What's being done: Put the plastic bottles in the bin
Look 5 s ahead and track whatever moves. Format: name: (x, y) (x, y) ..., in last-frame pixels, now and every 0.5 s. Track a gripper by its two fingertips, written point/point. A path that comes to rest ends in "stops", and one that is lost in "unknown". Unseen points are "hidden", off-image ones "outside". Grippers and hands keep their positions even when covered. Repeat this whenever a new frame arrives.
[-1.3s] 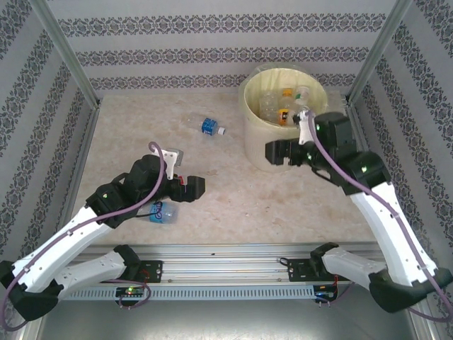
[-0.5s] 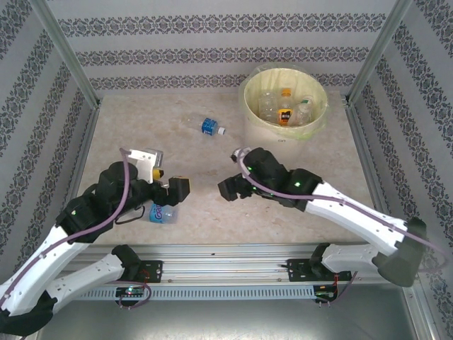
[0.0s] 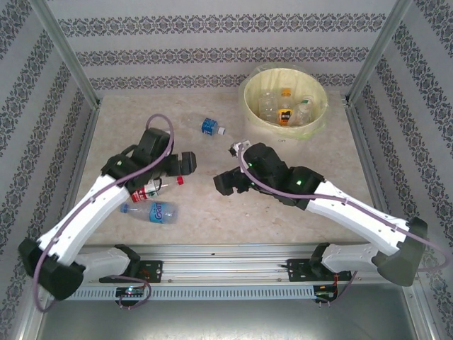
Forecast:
clear bottle with blue label and white cap: (205, 125) (205, 125) (205, 125) (205, 125) (206, 128) (207, 130) (208, 132) (213, 164) (220, 177) (228, 176) (237, 176)
robot's left gripper: (164, 163)/(191, 161) (185, 147)/(203, 131) (196, 139)/(207, 120) (196, 138)/(204, 118) (197, 131)/(202, 114) (199, 129)/(202, 117) (199, 134)/(204, 124) (200, 154)/(206, 148) (211, 177)/(218, 173) (216, 175)/(222, 171) (211, 173)/(220, 170)
robot's right gripper: (217, 178)/(240, 167) (233, 181)/(256, 170) (247, 189)/(271, 178) (252, 195)/(276, 185) (254, 195)/(278, 185) (254, 195)/(278, 185) (249, 197)/(272, 187) (232, 196)/(254, 187) (217, 192)/(237, 185) (219, 193)/(233, 189) (234, 188)/(245, 184)

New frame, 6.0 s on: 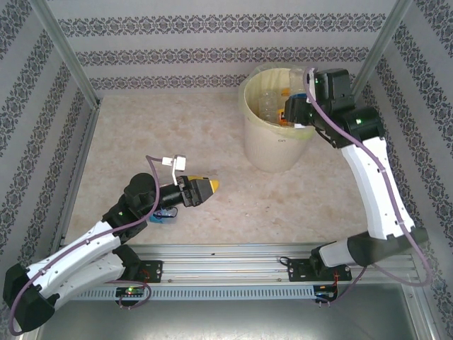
clear bottle with blue label and white cap: (299, 96) (302, 93) (291, 98) (290, 103) stops
Ganten water bottle with blue cap: (151, 212) (151, 212) (151, 212) (151, 212) (151, 212) (151, 212) (151, 212) (152, 211) (153, 205) (165, 195) (186, 187)
robot's left gripper: (209, 180)/(218, 183) (207, 182)/(218, 185) (204, 182)/(217, 186) (188, 179)/(208, 184) (150, 197)/(179, 195) (136, 221)/(158, 204) (142, 224)/(156, 202) (143, 219)/(153, 201) (143, 215)/(151, 201) (151, 194)/(160, 182) (178, 186)/(188, 177)
robot's right gripper: (291, 108)/(309, 108) (295, 100)/(313, 102) (292, 104)/(319, 106) (272, 162)/(296, 161) (250, 201)/(269, 198) (248, 199)/(266, 196) (248, 199)/(266, 197) (246, 200)/(265, 198) (246, 201)/(264, 199) (225, 200)/(241, 197) (197, 198)/(213, 193)

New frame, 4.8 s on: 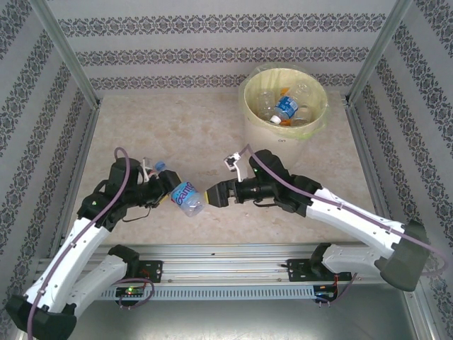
Ganten water bottle with blue cap: (180, 191) (193, 182) (207, 174) (229, 151) (264, 106) (275, 90) (271, 93) (267, 96) stops
robot's left gripper: (170, 191)/(181, 181) (185, 183)/(195, 173) (188, 180)/(199, 170) (190, 162)/(201, 157) (185, 163)/(198, 164) (181, 168)/(196, 168) (178, 173)/(193, 172) (172, 177)/(189, 174) (147, 193)/(171, 184) (137, 197)/(158, 181) (138, 192)/(156, 174)
robot's right gripper: (205, 197)/(220, 192) (193, 199)/(210, 194) (198, 193)/(210, 190) (234, 179)/(247, 175) (266, 125)/(284, 123) (267, 105)/(286, 107) (263, 93)/(286, 100) (265, 92)/(290, 101) (268, 121)/(294, 123) (259, 172)/(280, 167) (259, 184)/(280, 180)

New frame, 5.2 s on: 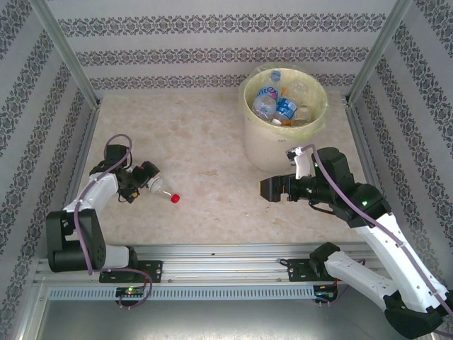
clear bottle with red label and red cap: (153, 183) (152, 183) (161, 177) (184, 183) (202, 188) (213, 188) (234, 171) (276, 135) (313, 107) (312, 96) (308, 97)
robot's left gripper: (139, 192)/(156, 174) (142, 187)/(155, 173) (151, 179)/(160, 170) (176, 178)/(186, 170) (197, 187)/(207, 179) (204, 185)/(214, 176) (211, 173)/(224, 159) (216, 153)/(227, 149) (197, 149)/(212, 158) (189, 151)/(207, 161) (187, 152)/(205, 161)
robot's right gripper: (260, 185)/(280, 182) (258, 187)/(278, 183) (251, 190)/(271, 187) (225, 195)/(244, 193) (206, 199)/(226, 196) (209, 197)/(223, 196) (227, 188)/(238, 187) (267, 156)/(281, 154) (309, 115)/(325, 120) (306, 100)/(320, 108) (298, 103)/(313, 111)

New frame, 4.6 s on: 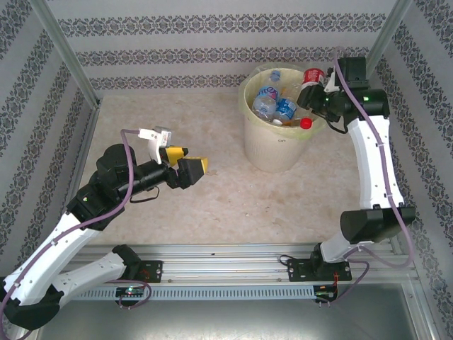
clear bottle with red label and red cap: (310, 95) (308, 97) (305, 100) stops
robot's left gripper: (189, 151)/(207, 160) (186, 152)/(205, 161) (186, 152)/(205, 161) (186, 154)/(205, 163) (186, 154)/(205, 163) (185, 155)/(205, 163) (187, 156)/(206, 163) (186, 156)/(206, 163) (186, 155)/(207, 163) (162, 152)/(189, 162) (148, 169)/(176, 176)
robot's right gripper: (303, 101)/(317, 108) (296, 101)/(315, 111) (304, 95)/(324, 103) (305, 97)/(319, 102) (307, 97)/(325, 104) (310, 121)/(326, 126) (305, 126)/(315, 130) (306, 125)/(321, 130) (298, 135)/(323, 138) (300, 148)/(326, 152) (306, 169)/(332, 175)

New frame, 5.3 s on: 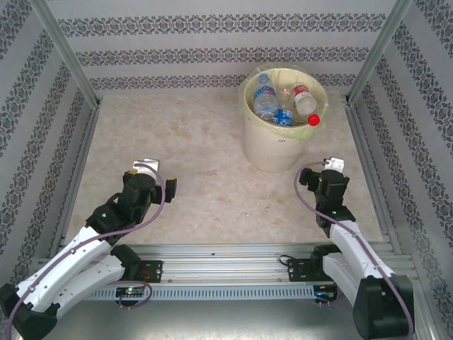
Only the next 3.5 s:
robot's left gripper: (141, 173)/(170, 178) (128, 175)/(156, 176) (123, 177)/(150, 175) (131, 167)/(157, 167) (137, 161)/(161, 162) (137, 156)/(161, 158) stops
robot's right gripper: (310, 167)/(336, 174) (306, 160)/(332, 165) (297, 158)/(322, 160) (299, 155)/(324, 157) (299, 155)/(324, 158) (295, 155)/(319, 156) stops

